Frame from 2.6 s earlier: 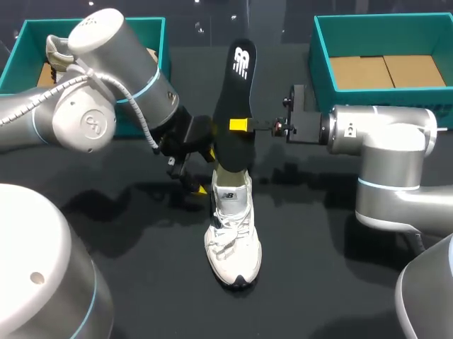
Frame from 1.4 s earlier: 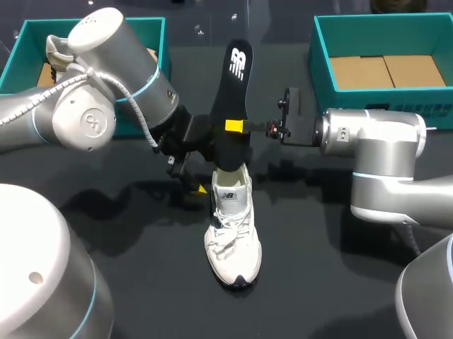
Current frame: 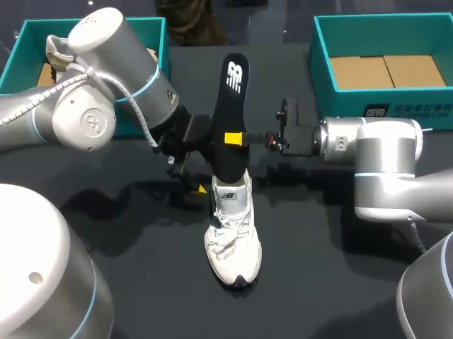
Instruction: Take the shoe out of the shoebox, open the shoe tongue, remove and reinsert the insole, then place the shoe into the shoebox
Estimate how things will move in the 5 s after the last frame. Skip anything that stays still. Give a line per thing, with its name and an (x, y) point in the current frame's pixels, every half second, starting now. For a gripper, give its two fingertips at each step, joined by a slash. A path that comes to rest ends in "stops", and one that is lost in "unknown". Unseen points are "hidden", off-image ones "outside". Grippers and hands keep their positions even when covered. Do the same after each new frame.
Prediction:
black insole: (231, 123) (230, 126) (230, 130) (231, 137) (230, 146) (229, 155) (228, 166) (228, 169) (228, 166) stops
robot's right gripper: (224, 139)/(224, 139) (224, 142)/(224, 142) (224, 147)/(224, 146) (225, 153)/(225, 152) (226, 163)/(226, 162) (224, 171)/(224, 171) (223, 182)/(224, 182) (223, 187)/(224, 187) (223, 183)/(223, 183) (222, 181)/(222, 180) (222, 171)/(223, 170)

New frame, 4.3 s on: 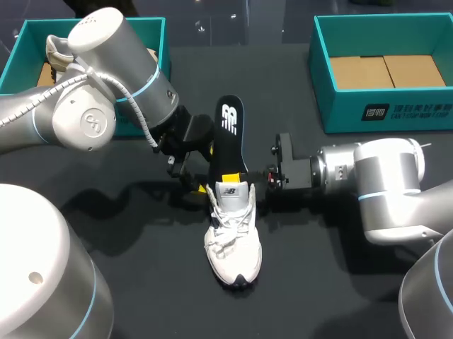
black insole: (229, 165) (229, 164) (230, 164) (230, 169) (229, 181) (230, 186) (231, 186) (231, 186) (231, 198) (231, 201) (231, 204)
robot's right gripper: (222, 182)/(222, 181) (222, 177)/(222, 175) (223, 162)/(223, 160) (224, 163)/(224, 162) (223, 176)/(223, 176) (221, 185)/(222, 185) (222, 175)/(223, 175) (226, 162)/(226, 162) (224, 175)/(225, 175) (222, 184)/(222, 185) (224, 170)/(225, 170)

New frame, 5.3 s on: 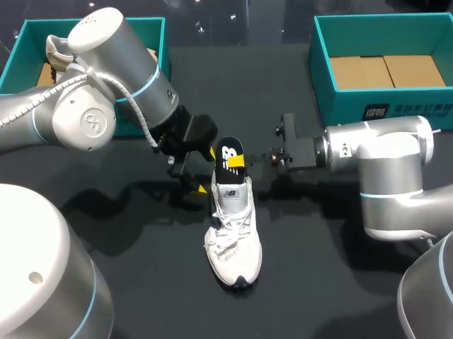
black insole: (231, 206) (232, 218) (231, 219) (232, 222) stops
robot's left gripper: (211, 163)/(203, 193) (211, 163)/(203, 193) (211, 163)/(203, 193) (211, 163)/(203, 193) (211, 163)/(203, 193) (211, 163)/(203, 193) (211, 160)/(202, 190) (206, 154)/(196, 183) (192, 149)/(175, 177) (171, 143)/(149, 169) (149, 130)/(123, 153)
robot's right gripper: (227, 163)/(228, 163) (225, 178)/(226, 178) (223, 178)/(225, 178) (226, 166)/(226, 166) (226, 179)/(226, 179) (225, 173)/(228, 173) (227, 168)/(232, 168) (236, 166)/(242, 166) (258, 165)/(265, 167) (276, 156)/(284, 160) (282, 153)/(282, 153)

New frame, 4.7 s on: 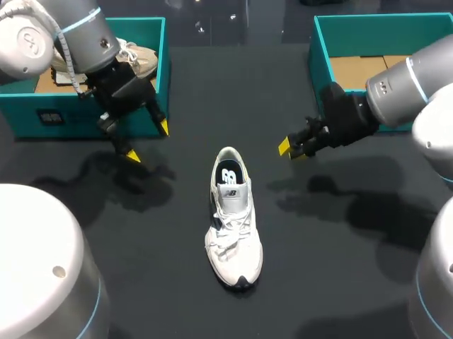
robot's left gripper: (163, 137)/(139, 162) (145, 126)/(118, 149) stops
robot's right gripper: (279, 153)/(288, 157) (275, 152)/(275, 152) (271, 151)/(271, 151) (238, 161)/(238, 161) (233, 163)/(233, 163) (224, 174)/(224, 174) (224, 179)/(224, 179) (227, 183)/(227, 183) (226, 181)/(226, 181) (227, 188)/(227, 188) (229, 182)/(229, 182)

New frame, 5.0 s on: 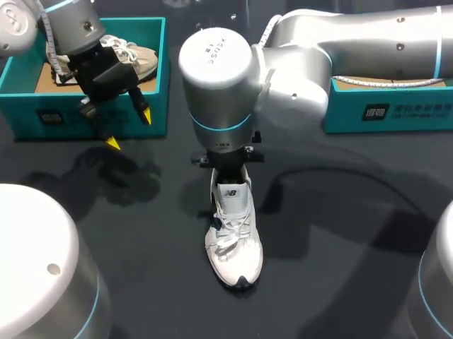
robot's right gripper: (229, 182)/(229, 182) (231, 191)/(231, 191) (222, 193)/(233, 193) (212, 193)/(248, 193) (210, 192)/(249, 195) (216, 188)/(242, 190) (212, 186)/(246, 188) (216, 195)/(248, 197) (227, 204)/(240, 204) (229, 196)/(236, 196) (228, 192)/(238, 190)

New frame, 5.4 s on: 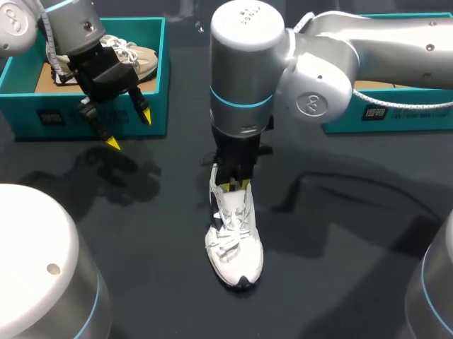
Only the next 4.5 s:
robot's right gripper: (227, 189)/(237, 187) (222, 172)/(241, 159) (216, 180)/(232, 148) (204, 179)/(210, 143) (214, 173)/(217, 139) (219, 177)/(222, 144) (224, 178)/(226, 147) (226, 177)/(228, 154) (229, 177)/(229, 159) (225, 173)/(226, 162)

